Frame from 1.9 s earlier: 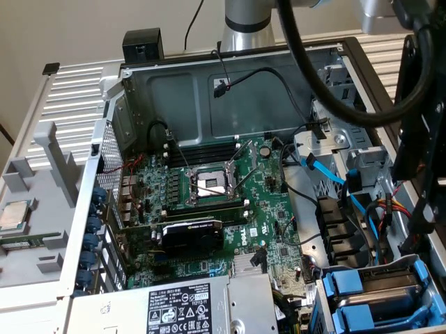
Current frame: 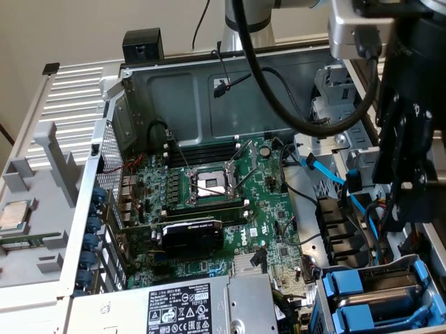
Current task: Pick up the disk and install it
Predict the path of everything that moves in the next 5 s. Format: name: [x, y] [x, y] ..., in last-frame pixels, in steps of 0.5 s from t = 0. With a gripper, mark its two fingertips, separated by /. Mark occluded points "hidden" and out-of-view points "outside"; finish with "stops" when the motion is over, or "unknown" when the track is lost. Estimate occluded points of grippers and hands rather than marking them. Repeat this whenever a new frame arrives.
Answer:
black two-finger gripper: [377, 182]/[392, 230] [376, 185]/[390, 233] [375, 189]/[388, 237] [374, 197]/[386, 235] [372, 205]/[383, 231] [369, 210]/[380, 227] [365, 215]/[374, 226] [363, 216]/[371, 226] [364, 214]/[374, 224] [368, 213]/[377, 224] [370, 213]/[379, 224]

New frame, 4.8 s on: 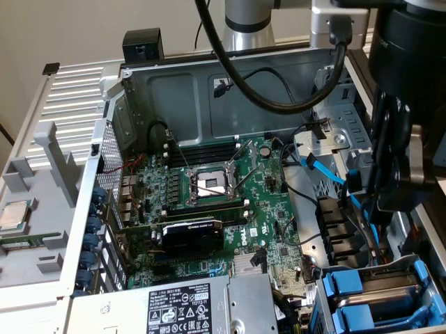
black two-finger gripper: [369, 212]/[378, 223] [370, 213]/[380, 224] [371, 214]/[381, 225] [372, 215]/[382, 226] [376, 212]/[386, 224] [380, 207]/[391, 220] [385, 201]/[396, 216] [389, 197]/[400, 213] [392, 198]/[403, 215] [395, 199]/[405, 217] [398, 200]/[408, 219]

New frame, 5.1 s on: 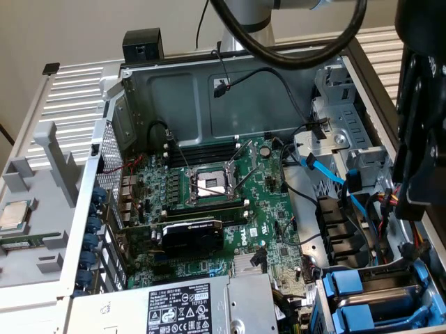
black two-finger gripper: [398, 200]/[408, 219] [396, 192]/[407, 221] [394, 187]/[407, 222] [391, 184]/[406, 222] [388, 196]/[404, 237] [385, 214]/[400, 256] [381, 215]/[398, 257] [380, 215]/[399, 257] [383, 213]/[403, 257] [385, 216]/[405, 259] [385, 219]/[406, 262]

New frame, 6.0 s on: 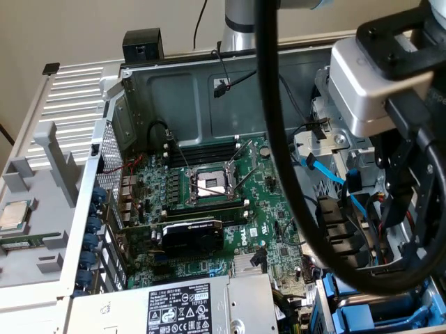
black two-finger gripper: [387, 225]/[408, 266] [389, 227]/[410, 268] [390, 229]/[411, 270] [390, 232]/[411, 272] [390, 235]/[411, 273] [389, 238]/[411, 276] [388, 241]/[411, 278] [387, 242]/[410, 279] [386, 243]/[408, 280] stops

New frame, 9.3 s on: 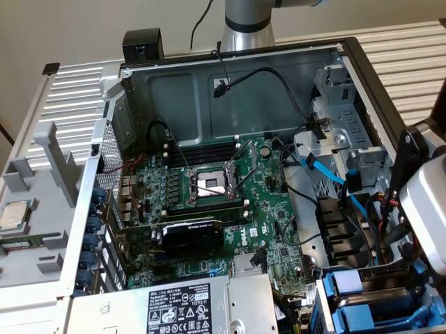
black two-finger gripper: [387, 241]/[412, 284] [387, 241]/[412, 284] [387, 241]/[412, 285] [387, 241]/[412, 285] [388, 243]/[411, 284] [390, 246]/[409, 276] [391, 251]/[407, 271] [392, 255]/[403, 267] [391, 254]/[401, 266] stops

